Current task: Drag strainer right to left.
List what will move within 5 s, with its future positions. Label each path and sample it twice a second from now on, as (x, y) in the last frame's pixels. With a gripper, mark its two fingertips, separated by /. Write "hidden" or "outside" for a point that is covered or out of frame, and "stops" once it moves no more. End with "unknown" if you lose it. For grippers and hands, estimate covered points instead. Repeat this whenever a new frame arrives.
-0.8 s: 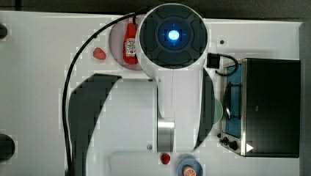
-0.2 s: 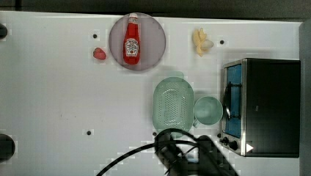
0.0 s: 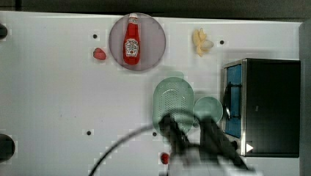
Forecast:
green oval strainer: (173, 107) (173, 107) (173, 107) (173, 112) (169, 126) (160, 121) (148, 118) (132, 119) (115, 119) (101, 118) (89, 117)
gripper: (193, 155)/(171, 124) (172, 126)/(161, 104) (163, 119)/(158, 98) (154, 110)/(151, 91) (150, 117)/(148, 98) (138, 118)/(135, 99) (126, 119)/(124, 100) (113, 119)/(113, 100) (92, 110)/(92, 91) (80, 112)/(81, 92) (70, 110)/(71, 91)

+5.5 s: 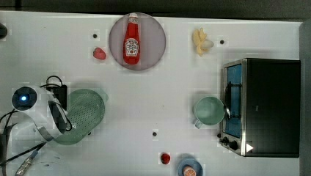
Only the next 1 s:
gripper: (58, 116)/(59, 96) (57, 115)/(57, 95) (65, 117)/(59, 97)

